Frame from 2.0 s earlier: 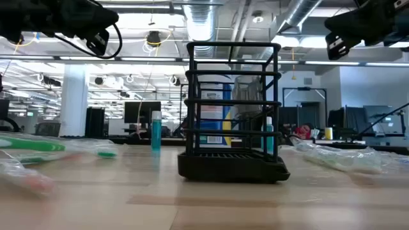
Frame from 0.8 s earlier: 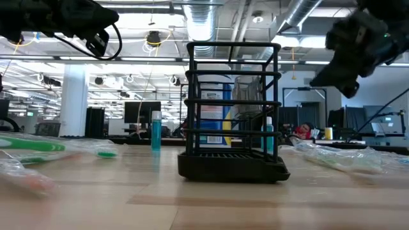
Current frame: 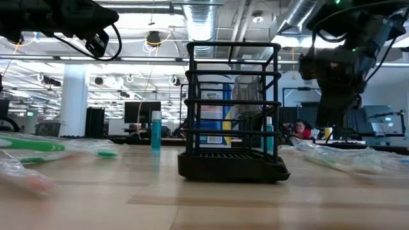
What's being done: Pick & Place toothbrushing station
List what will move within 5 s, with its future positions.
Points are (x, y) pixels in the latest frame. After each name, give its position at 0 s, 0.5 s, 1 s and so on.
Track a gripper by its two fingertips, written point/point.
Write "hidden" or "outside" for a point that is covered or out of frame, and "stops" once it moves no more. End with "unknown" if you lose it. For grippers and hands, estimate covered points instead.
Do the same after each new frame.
blue toothbrush in clear wrapper: (332, 150) (332, 150) (332, 150) (332, 150) (332, 150) (332, 152) (323, 147) (302, 121) (275, 75) (254, 28) (253, 12)
robot's right gripper: (317, 127)/(318, 128) (314, 136)/(319, 139) (313, 135)/(320, 139) (313, 135)/(318, 139) (313, 136)/(319, 139) (314, 156)/(320, 157) (311, 149)/(312, 149) (280, 112)/(280, 112) (255, 61)/(255, 61) (248, 21)/(248, 21) outside

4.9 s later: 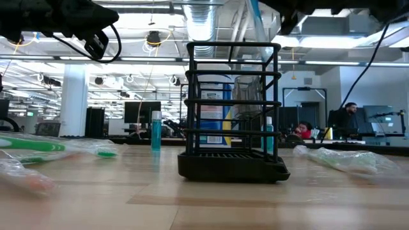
blue toothbrush in clear wrapper: (256, 11) (240, 12) (233, 21) (241, 32) (244, 42) (239, 53) (237, 63) (236, 67) (237, 70) (236, 80) (243, 86)
robot's right gripper: outside outside (226, 9)/(226, 9) (247, 13)/(247, 13) (233, 32)/(233, 33) (232, 39)/(232, 39) (232, 45)/(230, 50) (232, 49)/(230, 54) (234, 50)/(231, 55) (233, 53)/(225, 68) (253, 47)/(246, 60)

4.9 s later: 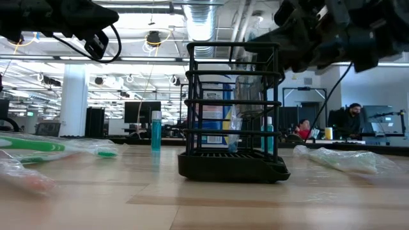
purple toothbrush in clear wrapper: (325, 155) (325, 155) (325, 155) (325, 155) (325, 155) (325, 155) (325, 155) (325, 155) (323, 156) (315, 154) (302, 148)
robot's right gripper: (245, 50)/(238, 64) (286, 50)/(279, 60) (298, 92)/(297, 98) (306, 105)/(303, 108) (309, 122)/(303, 121) (314, 142)/(306, 140) (309, 142)/(301, 140) (306, 141)/(298, 139) (307, 156)/(298, 153) (303, 156)/(302, 155) (291, 150)/(291, 150)

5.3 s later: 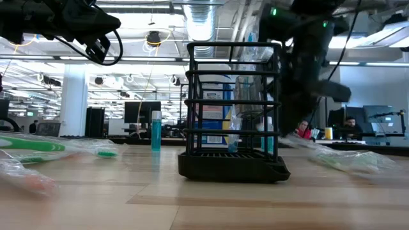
purple toothbrush in clear wrapper: (291, 140) (275, 109) (258, 80) (236, 49) (225, 31) (223, 28) (223, 28) (219, 28) (214, 27) (209, 27) (181, 9)
robot's left gripper: (120, 23)/(119, 23) (120, 23)/(119, 23) (121, 19)/(120, 19) (144, 9)/(143, 8) (176, 10)/(174, 3) (210, 20)/(211, 11) (220, 18)/(222, 8) (221, 14)/(221, 12) (220, 15)/(220, 15) (203, 6)/(203, 5) outside
robot's right gripper: (280, 134)/(280, 134) (257, 87)/(257, 87) (240, 62)/(240, 62) (227, 28)/(227, 28) (220, 9)/(220, 9) (220, 7)/(220, 7) (220, 7)/(220, 7) (219, 5)/(219, 5) (219, 7)/(219, 8) (222, 5)/(221, 11) (221, 2)/(220, 8)

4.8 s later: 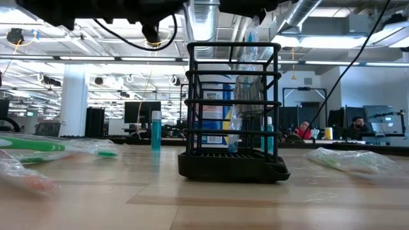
purple toothbrush in clear wrapper: (188, 14) (171, 1) (183, 1) (190, 11) (198, 20) (203, 30) (205, 44) (208, 62) (216, 71) (219, 73) (219, 73)
robot's left gripper: outside outside outside outside outside outside outside (213, 5)/(210, 0) (214, 11)/outside (215, 2)/outside (170, 42)/(166, 31)

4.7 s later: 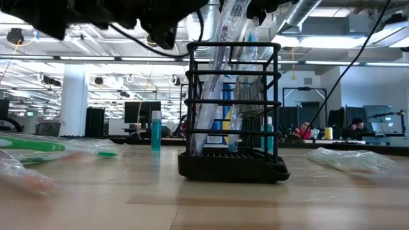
orange toothbrush in clear wrapper: (18, 176) (18, 176) (18, 176) (17, 175) (13, 171) (9, 167) (8, 165) (8, 165) (7, 165) (6, 167) (4, 170)
robot's left gripper: outside (137, 70)/(135, 61) (80, 105)/(79, 97) (42, 128)/(41, 120) (20, 152)/(18, 147) (30, 139)/(30, 137) (32, 143)/(31, 137) (43, 132)/(43, 125) (40, 137)/(40, 131) (36, 147)/(36, 142) (27, 160)/(26, 157)

